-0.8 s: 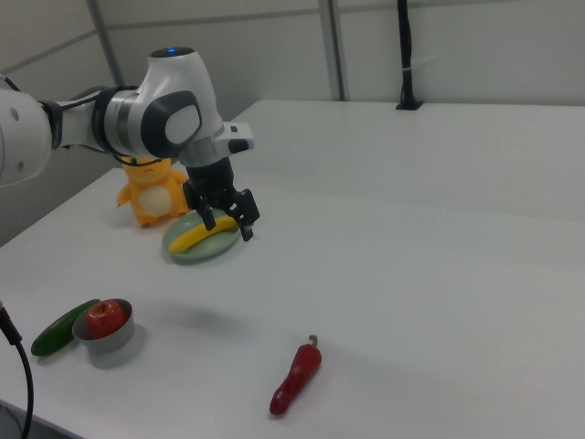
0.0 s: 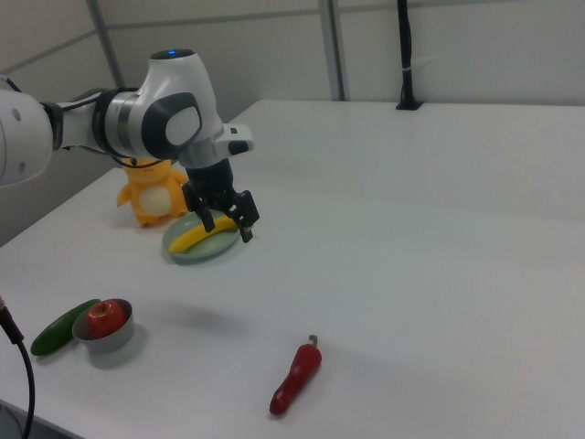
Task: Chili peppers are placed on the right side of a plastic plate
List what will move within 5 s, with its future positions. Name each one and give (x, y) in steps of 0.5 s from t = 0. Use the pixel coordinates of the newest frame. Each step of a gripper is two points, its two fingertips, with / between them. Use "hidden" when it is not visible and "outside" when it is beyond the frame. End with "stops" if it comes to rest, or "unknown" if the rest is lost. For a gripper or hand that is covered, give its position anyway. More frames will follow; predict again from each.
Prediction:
red chili pepper: (297, 376) (297, 376) (297, 376) (297, 376) (297, 376) (297, 376) (297, 376) (298, 375) (293, 355) (278, 302) (264, 250)
gripper: (248, 240)/(214, 231) (246, 241)/(215, 229) (225, 229)/(205, 212) (213, 229)/(195, 212) (238, 238)/(208, 227) (284, 302)/(246, 297) (318, 365)/(277, 359) (318, 381)/(284, 377) (315, 376)/(297, 374) (320, 324)/(303, 323) (278, 253)/(264, 249)

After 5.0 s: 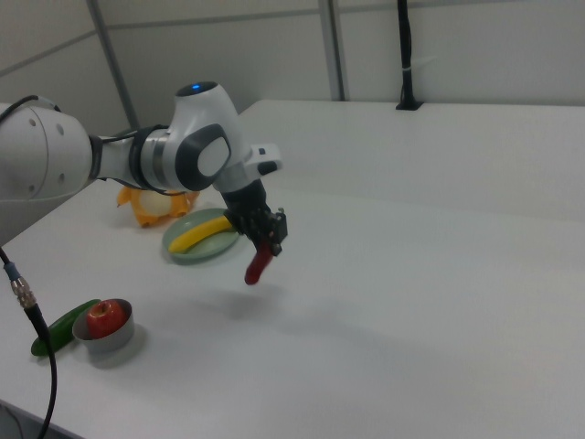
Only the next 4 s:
red chili pepper: (264, 251) (259, 241) (254, 232) (247, 228) (248, 234) (249, 240) stops
gripper: (280, 255)/(265, 252) (260, 244)/(248, 238) (264, 239)/(253, 233) (257, 234)/(244, 227) (258, 233)/(232, 223) (254, 238)/(224, 233) (224, 245)/(192, 241) (224, 237)/(195, 224) (224, 252)/(196, 237)

